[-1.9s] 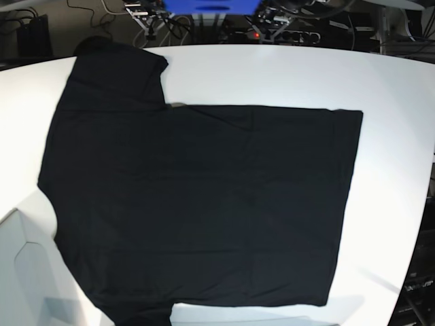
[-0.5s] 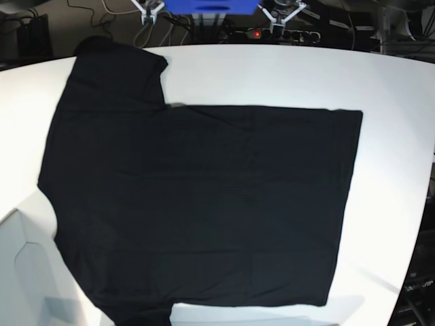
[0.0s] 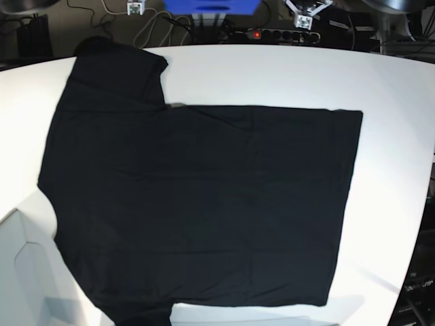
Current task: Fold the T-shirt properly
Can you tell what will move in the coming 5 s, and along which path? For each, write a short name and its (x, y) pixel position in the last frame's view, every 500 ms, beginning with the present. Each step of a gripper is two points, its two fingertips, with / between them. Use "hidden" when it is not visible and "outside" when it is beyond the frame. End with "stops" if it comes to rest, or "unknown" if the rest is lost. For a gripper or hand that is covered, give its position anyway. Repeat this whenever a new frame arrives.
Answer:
robot's left gripper: (293, 11)/(293, 11) (327, 29)/(327, 29) (373, 78)/(363, 78) (380, 114)/(366, 119) (369, 118)/(355, 124) (361, 114)/(347, 119) (359, 111)/(353, 113) stops
robot's right gripper: outside (125, 23)/(124, 24) (118, 57)/(105, 58) (105, 77)/(87, 78) (105, 78)/(87, 79) (105, 81)/(88, 81) (89, 89)/(71, 89) (77, 92)/(59, 93) (65, 92)/(49, 93) (77, 84)/(61, 85) (83, 85)/(67, 86)

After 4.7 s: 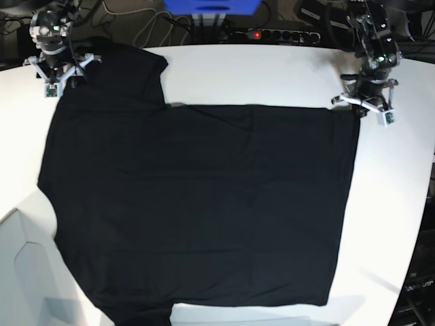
black T-shirt: (188, 193) (188, 193) (188, 192) (191, 187) (194, 188) (197, 204) (199, 221) (197, 226) stops
robot's left gripper: (357, 113)/(356, 113) (357, 113)/(356, 113) (359, 110)/(358, 110) (365, 111)/(365, 111) (374, 110)/(373, 110) (379, 144)/(378, 145) (381, 176)/(380, 176) (367, 183)/(367, 183) (370, 194)/(370, 195) (368, 193)/(367, 193) (363, 209)/(362, 209)
robot's right gripper: (77, 84)/(62, 84) (82, 86)/(73, 86) (69, 84)/(68, 85) (59, 92)/(58, 92) (62, 99)/(61, 99) (57, 150)/(56, 150) (69, 202)/(68, 202) (64, 221)/(63, 221) (76, 239)/(75, 239) (81, 238)/(80, 238) (78, 236)/(77, 236)

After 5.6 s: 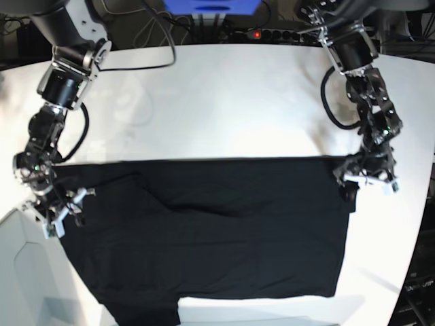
black T-shirt: (199, 230) (199, 230) (199, 230) (198, 230) (195, 214) (191, 198) (188, 186) (189, 194) (190, 191) (188, 173) (187, 156)
robot's left gripper: (369, 185)/(346, 199) (361, 165)/(339, 179) (355, 172)/(342, 180) (347, 174)/(346, 175) (347, 165)/(346, 166) (354, 141)/(353, 142) (355, 129)/(354, 129) (368, 169)/(367, 169) (370, 138)/(368, 138) (358, 124)/(356, 125) (353, 92)/(352, 92)
robot's right gripper: (84, 223)/(67, 226) (78, 206)/(61, 209) (61, 187)/(45, 188) (57, 174)/(42, 174) (48, 165)/(45, 165) (31, 149)/(28, 150) (24, 138)/(21, 138) (14, 194)/(12, 194) (24, 149)/(21, 149) (16, 119)/(14, 119) (23, 97)/(20, 97)

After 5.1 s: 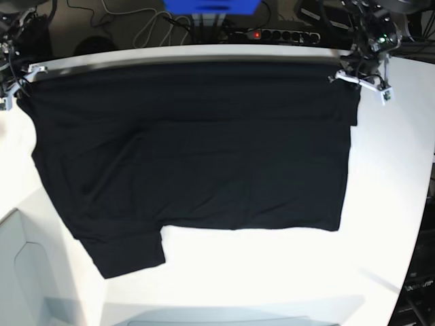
black T-shirt: (186, 153) (187, 148) (187, 144) stops
robot's left gripper: (353, 86)/(351, 87) (352, 77)/(351, 78) (364, 74)/(345, 80) (383, 102)/(363, 111) (392, 159)/(375, 172) (374, 195)/(356, 206) (362, 212)/(343, 220) (347, 213)/(327, 218) (337, 214)/(336, 215) (335, 215)/(334, 216) (337, 218)/(336, 218)
robot's right gripper: (22, 95)/(20, 95) (24, 86)/(21, 86) (31, 83)/(18, 85) (18, 120)/(4, 119) (62, 215)/(47, 217) (76, 236)/(62, 234) (74, 222)/(61, 219) (76, 220)/(65, 217) (82, 219)/(71, 218) (79, 220)/(77, 220) (58, 227)/(57, 227)

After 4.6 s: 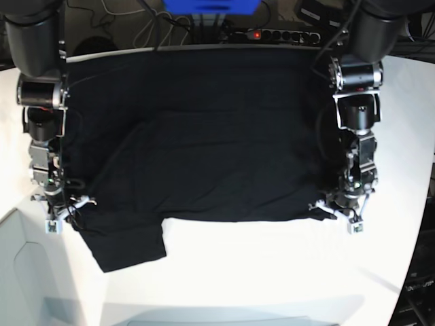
black T-shirt: (187, 144) (188, 143) (190, 129) (191, 117) (188, 113) (186, 108) (184, 105) stops
robot's left gripper: (333, 214)/(333, 215) (346, 216)/(345, 216) (355, 202)/(354, 202) (359, 163)/(358, 163) (364, 145)/(363, 146) (358, 131)/(357, 131) (350, 111)/(349, 111) (349, 109)/(348, 109) stops
robot's right gripper: (76, 220)/(74, 220) (56, 226)/(54, 226) (47, 210)/(45, 210) (44, 178)/(42, 178) (41, 152)/(39, 152) (44, 137)/(43, 137) (44, 137)/(43, 137) (50, 127)/(43, 127) (51, 162)/(35, 163) (85, 181)/(70, 182) (77, 176)/(76, 176)

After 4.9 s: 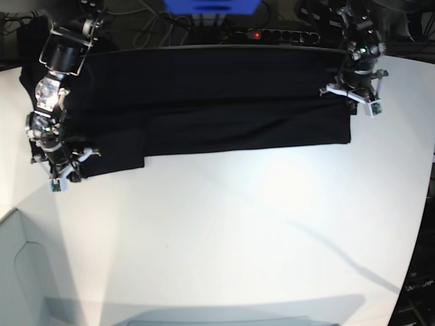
robot's left gripper: (349, 106)/(348, 107) (349, 107)/(348, 107) (349, 107)/(349, 107) (353, 109)/(352, 109) (356, 109)/(356, 110) (356, 106)/(355, 106) (368, 106)/(349, 109) (383, 102)/(360, 106) (375, 92)/(349, 99) (355, 95)/(329, 101) (346, 102)/(344, 103)
robot's right gripper: (80, 179)/(78, 179) (63, 170)/(62, 170) (43, 145)/(41, 145) (30, 118)/(28, 118) (40, 111)/(38, 111) (50, 100)/(39, 100) (56, 105)/(42, 105) (65, 96)/(52, 96) (68, 91)/(56, 90) stops

